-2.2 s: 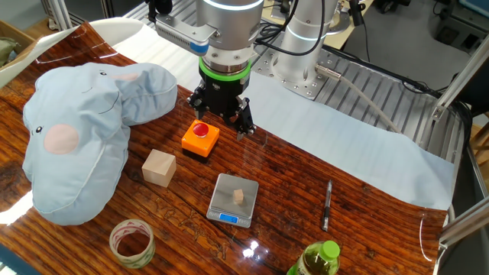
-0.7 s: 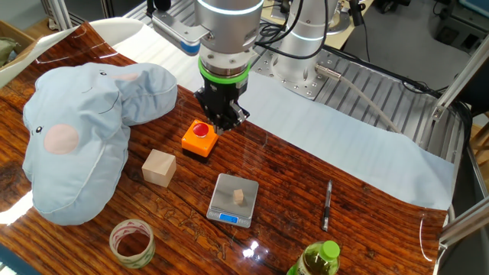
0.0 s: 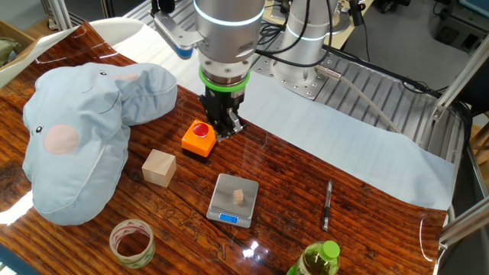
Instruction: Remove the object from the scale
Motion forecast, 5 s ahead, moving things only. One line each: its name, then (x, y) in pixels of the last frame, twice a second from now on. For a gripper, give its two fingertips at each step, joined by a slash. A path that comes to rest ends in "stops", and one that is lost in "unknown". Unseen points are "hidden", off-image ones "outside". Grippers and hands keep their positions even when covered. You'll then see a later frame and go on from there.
black two-finger gripper: (217, 134)/(221, 140) (230, 140)/(234, 144) (241, 142)/(244, 147) (245, 158)/(248, 165) (242, 172)/(246, 178) (240, 185)/(244, 192) (239, 191)/(243, 198) stops

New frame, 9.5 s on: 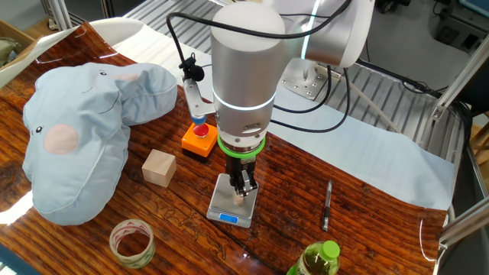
small wooden cube: (238, 196) (238, 196) (238, 196) (238, 196) (238, 196) (238, 196) (238, 196) (238, 196) (238, 196) (239, 196) (245, 188)

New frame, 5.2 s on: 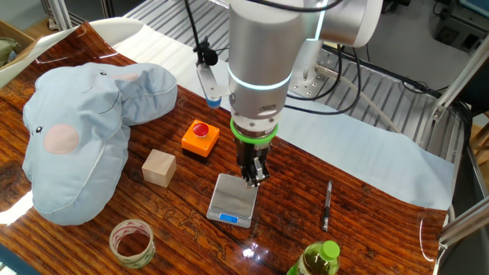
small wooden cube: (251, 181) (251, 180) (254, 175) (257, 167) (256, 158) (252, 151) (249, 145) stops
black two-finger gripper: (249, 178)/(253, 186) (249, 177)/(253, 186) (251, 172)/(257, 180) (254, 164)/(260, 171) (253, 155)/(260, 162) (249, 147)/(256, 154) (246, 141)/(253, 147) stops

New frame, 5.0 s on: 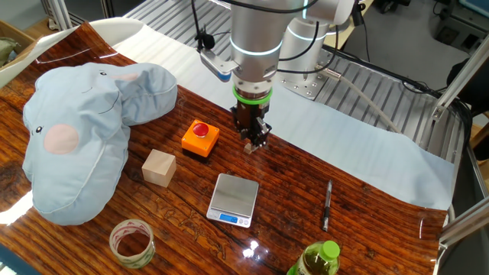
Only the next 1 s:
black two-finger gripper: (243, 140)/(255, 150) (241, 128)/(254, 139) (241, 114)/(254, 124)

